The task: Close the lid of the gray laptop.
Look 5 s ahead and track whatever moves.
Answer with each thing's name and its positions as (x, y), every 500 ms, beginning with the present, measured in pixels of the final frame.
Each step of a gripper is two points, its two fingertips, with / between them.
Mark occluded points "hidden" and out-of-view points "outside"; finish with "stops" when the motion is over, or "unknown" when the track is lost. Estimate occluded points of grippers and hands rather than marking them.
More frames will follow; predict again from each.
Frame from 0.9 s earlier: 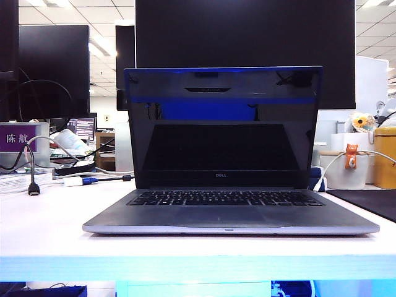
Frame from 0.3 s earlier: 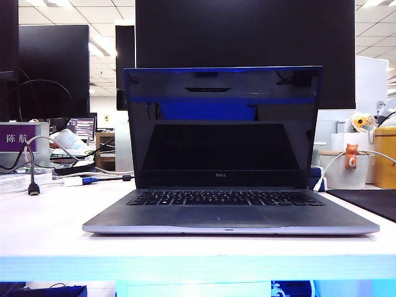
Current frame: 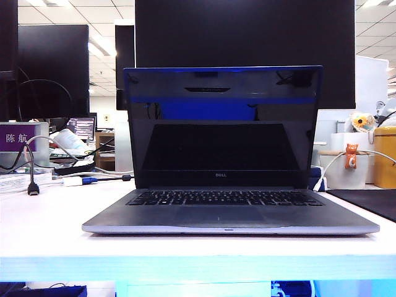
gray laptop: (227, 152) (227, 152) (227, 152) (227, 152) (227, 152) (227, 152) (227, 154) (229, 162) (230, 186) (230, 209) (230, 210)
robot's left gripper: outside outside outside (90, 9)/(90, 9) (128, 17)/(128, 17) (167, 64)/(167, 64) (167, 85)/(167, 85) (176, 98)/(176, 98) (159, 139)/(159, 139) (140, 161)/(140, 161) (75, 60)/(75, 60)
robot's right gripper: outside outside outside (366, 9)/(366, 9) (345, 3)/(345, 3) (330, 27)/(330, 27) (330, 26)/(330, 26) (330, 27)/(330, 27) stops

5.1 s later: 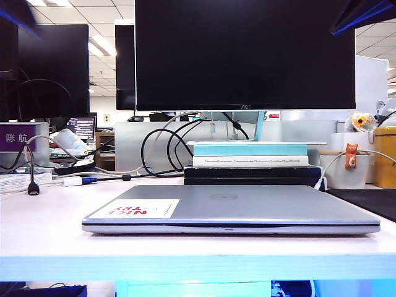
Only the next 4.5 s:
robot's left gripper: (46, 38)/(46, 38) outside outside outside outside outside outside outside outside outside
robot's right gripper: (332, 31)/(332, 31) (345, 9)/(345, 9) outside outside outside outside outside outside outside outside

